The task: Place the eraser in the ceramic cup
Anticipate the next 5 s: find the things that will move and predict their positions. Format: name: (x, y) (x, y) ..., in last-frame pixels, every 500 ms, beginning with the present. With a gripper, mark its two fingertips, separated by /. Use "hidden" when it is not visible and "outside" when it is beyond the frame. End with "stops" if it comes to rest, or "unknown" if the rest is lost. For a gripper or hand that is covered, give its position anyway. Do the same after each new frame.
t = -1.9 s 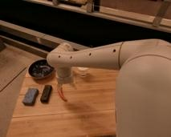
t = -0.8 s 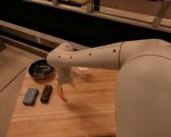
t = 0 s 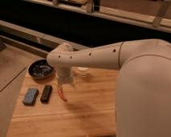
robot's right gripper: (59, 90)/(76, 88) (59, 90)/(76, 88) (59, 85)/(76, 83) (53, 77)/(70, 75) (45, 77)/(62, 73) (39, 78)/(55, 72) (37, 81)/(54, 76) (40, 81)/(57, 80) (42, 86)/(58, 83) (41, 86)/(56, 83) (41, 87)/(56, 84)

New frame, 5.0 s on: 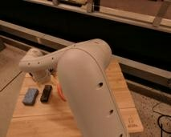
black eraser: (46, 94) (46, 94) (46, 94) (46, 94) (46, 94) (46, 95) (48, 94) (59, 79) (70, 68) (81, 61) (92, 53)
robot's right gripper: (41, 87)/(56, 84) (40, 88)/(55, 85) (40, 90)/(55, 87) (42, 90)/(56, 87) (43, 90)/(57, 87) (46, 90)/(52, 88) (48, 88)/(51, 87) (57, 74)/(60, 74) (75, 60)/(78, 60) (76, 58)/(80, 58) (94, 46)/(98, 46)

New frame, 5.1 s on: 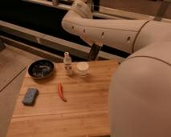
black eraser: (94, 52) (91, 52) (87, 52) (84, 54) (83, 56) (83, 57) (84, 59) stops
robot's right gripper: (96, 45)/(99, 45) (93, 43)/(96, 43) (89, 45)/(92, 45) (85, 47)/(88, 47) (83, 49)/(87, 49) (85, 51)/(88, 51) (85, 52)/(88, 52) stops

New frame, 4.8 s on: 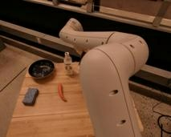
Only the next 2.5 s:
white ceramic cup: (84, 69) hidden hidden (84, 66) (81, 63) (81, 63)
robot's right gripper: (85, 53)/(88, 53) (82, 53)/(91, 53) (78, 53)/(94, 52) (78, 53)/(94, 52) (76, 51)/(93, 50) (73, 49)/(91, 48)

